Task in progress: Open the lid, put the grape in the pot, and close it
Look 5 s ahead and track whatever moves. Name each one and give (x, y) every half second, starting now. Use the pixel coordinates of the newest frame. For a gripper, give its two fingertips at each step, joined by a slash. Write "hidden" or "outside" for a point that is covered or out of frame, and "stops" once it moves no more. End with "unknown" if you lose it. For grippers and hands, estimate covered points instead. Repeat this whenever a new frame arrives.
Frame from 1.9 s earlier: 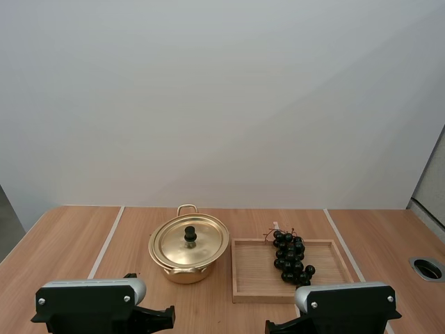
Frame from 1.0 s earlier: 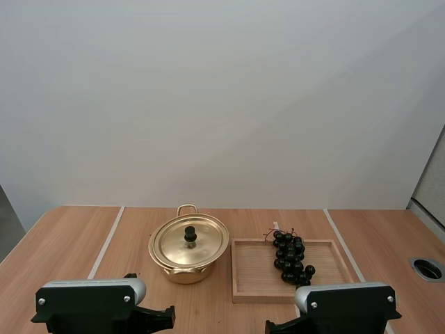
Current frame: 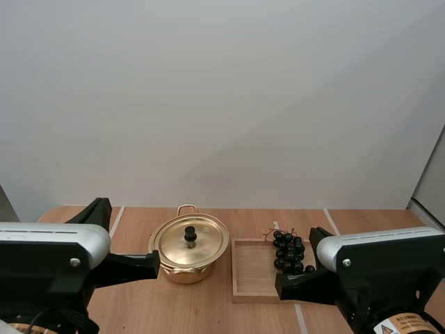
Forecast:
gold pot lid with black knob: (190, 241) (190, 241) (190, 241) (190, 241) (190, 241) (190, 241) (190, 241) (186, 209) (182, 173) (178, 136) (171, 115)
robot's left gripper: (102, 208)/(102, 208) (109, 226)/(109, 226) (99, 227)/(146, 235) (151, 198)/(184, 219) (182, 206)/(206, 223) (182, 220)/(204, 236) (182, 226)/(204, 241) (188, 231)/(197, 237) (187, 171)/(197, 179) (171, 122)/(185, 133) (159, 103)/(175, 118)
robot's right gripper: (314, 237)/(314, 237) (308, 249)/(315, 248) (287, 246)/(333, 239) (283, 267)/(326, 257) (282, 270)/(325, 260) (282, 271)/(325, 260) (282, 271)/(325, 260) (280, 274)/(323, 264) (273, 251)/(309, 245) (274, 251)/(305, 249) (275, 265)/(304, 261)

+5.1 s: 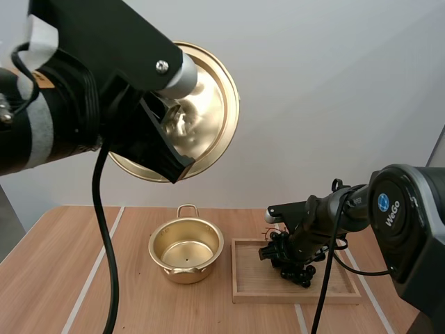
gold pot lid with black knob: (170, 112) (152, 39) (149, 32) (148, 32) (148, 31) (147, 32) (126, 38) (133, 83) (158, 153) (179, 213) (183, 232)
bunch of dark grapes: (291, 259) (294, 249) (254, 214) (227, 222) (200, 230) (184, 247) (183, 251) (182, 253) (182, 253) (182, 253) hidden
robot's left gripper: (157, 99)/(174, 115) (126, 23)/(153, 43) (115, 6)/(146, 26) outside/(140, 20) outside/(139, 20) outside/(139, 20) (96, 1)/(129, 24) (111, 44)/(134, 58) (161, 134)/(174, 143) (177, 205)/(186, 213) (184, 223)/(191, 230)
robot's right gripper: (275, 265)/(304, 261) (282, 258)/(299, 256) (240, 217)/(258, 210) (186, 222)/(202, 212) (181, 243)/(196, 234) (174, 245)/(200, 230) (174, 223)/(201, 208) (233, 222)/(233, 222) (272, 242)/(272, 242) (291, 257)/(291, 257) (291, 258)/(291, 258)

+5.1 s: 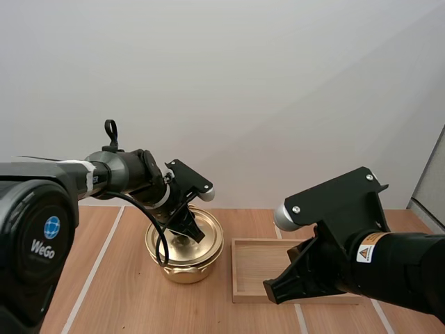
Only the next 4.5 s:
robot's left gripper: (184, 226)/(192, 233) (184, 229)/(192, 236) (181, 207)/(203, 226) (154, 184)/(172, 202) (140, 198)/(140, 198) (129, 209)/(129, 209) (129, 232)/(129, 232) (132, 258)/(132, 258) (137, 279)/(137, 279) (133, 279)/(133, 279)
robot's right gripper: (291, 258)/(291, 258) (291, 258)/(291, 258) (291, 254)/(291, 254) (293, 234)/(293, 234) (304, 228)/(304, 228) (334, 227)/(335, 227) (324, 235)/(324, 235) (319, 275)/(319, 275) (318, 285)/(318, 285) (316, 293)/(316, 293)

